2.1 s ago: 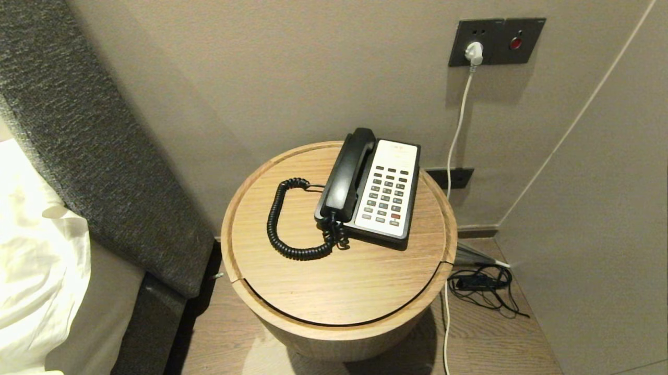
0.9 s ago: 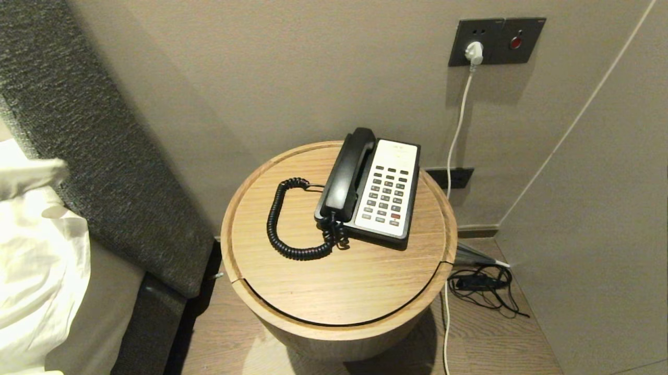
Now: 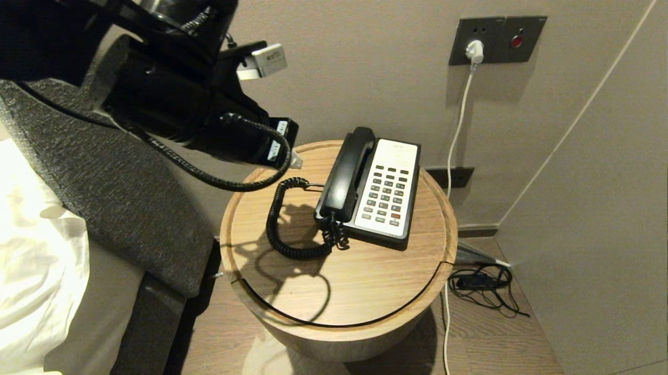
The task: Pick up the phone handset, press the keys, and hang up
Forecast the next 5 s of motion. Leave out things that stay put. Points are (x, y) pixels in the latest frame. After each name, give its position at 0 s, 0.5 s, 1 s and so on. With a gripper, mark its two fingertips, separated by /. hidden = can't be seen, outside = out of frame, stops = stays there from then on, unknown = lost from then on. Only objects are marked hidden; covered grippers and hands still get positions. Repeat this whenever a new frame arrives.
black phone handset: (348, 174) (348, 174) (348, 174) (348, 174) (348, 174) (347, 173) (336, 164) (323, 152) (226, 105) (90, 41) (17, 7)
robot's left gripper: (297, 161)/(299, 161) (329, 163)/(332, 164) (332, 162)/(365, 172) (328, 162)/(372, 177) (317, 162)/(364, 178) (317, 164)/(360, 179) (328, 167)/(347, 173) (321, 150)/(341, 156) (271, 99)/(296, 102) (75, 34)/(106, 31) outside

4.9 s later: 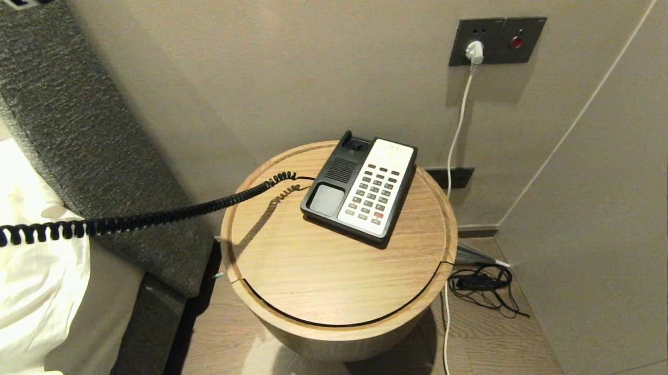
black phone handset: (16, 3) (28, 29) (35, 39) (41, 45) (42, 49) (43, 55) (46, 63) (46, 64) (48, 69) (52, 79) (54, 85)
robot's right gripper: outside outside (594, 170)/(595, 170) (422, 162)/(423, 163) (394, 197)/(395, 197) (372, 191)/(373, 191) (377, 186)/(378, 186) (375, 186)/(376, 186) (378, 185)/(379, 185) (388, 184)/(390, 185) (378, 209)/(379, 209)

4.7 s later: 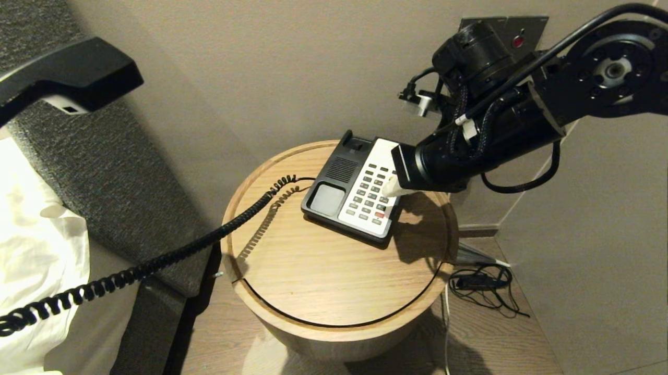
black phone handset: (53, 81) (54, 86) (54, 87) (54, 87) (54, 91) (57, 136) (149, 156) (271, 155) (324, 164) (335, 171) (339, 172)
robot's left gripper: outside outside outside outside outside outside (123, 166)/(141, 170) (285, 164)/(308, 167) (313, 158)/(335, 161) (328, 161)/(349, 165) (333, 163)/(354, 167)
robot's right gripper: (385, 193)/(386, 193) (377, 214)/(378, 214) (374, 218)/(375, 217) (375, 220)/(376, 220) (377, 210)/(378, 210) (397, 194)/(399, 194) (563, 127)/(564, 128) outside outside outside outside

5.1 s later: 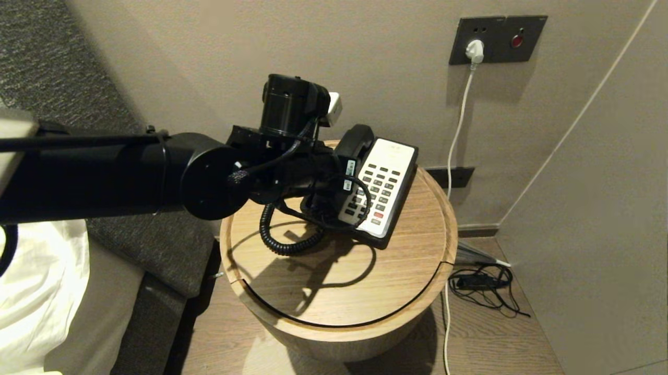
robot's left gripper: (333, 165)/(353, 169) (329, 167)/(348, 172) (328, 170)/(348, 174) (327, 171)/(346, 176) (325, 170)/(344, 175) (321, 154)/(359, 162) (320, 148)/(344, 152) (245, 140)/(247, 140) (90, 142)/(93, 142) (62, 155)/(65, 154) (59, 162)/(62, 161)
robot's right gripper: outside outside outside outside outside outside outside outside (589, 190)/(590, 191) (423, 210)/(424, 210) (378, 225)/(379, 225)

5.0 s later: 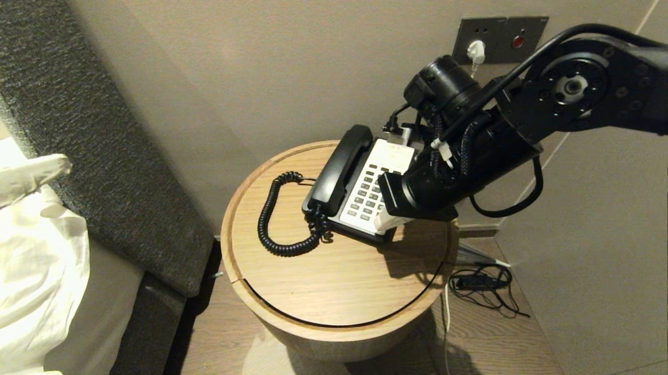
robot's left gripper: (59, 162)/(62, 161) (60, 165)/(63, 164) (65, 171)/(67, 171) (64, 173)/(66, 173) (64, 174)/(67, 174) (66, 177)/(69, 177) (64, 177)/(66, 177) (63, 178)/(65, 178) (62, 178)/(64, 178) (56, 234)/(59, 234) outside
robot's right gripper: (378, 225)/(379, 225) (374, 225)/(375, 225) (376, 222)/(377, 222) (373, 218)/(375, 218) (379, 216)/(380, 216) (379, 216)/(380, 216) (381, 223)/(383, 223) (386, 222)/(387, 222) (452, 199)/(453, 199) (623, 205)/(624, 205) outside

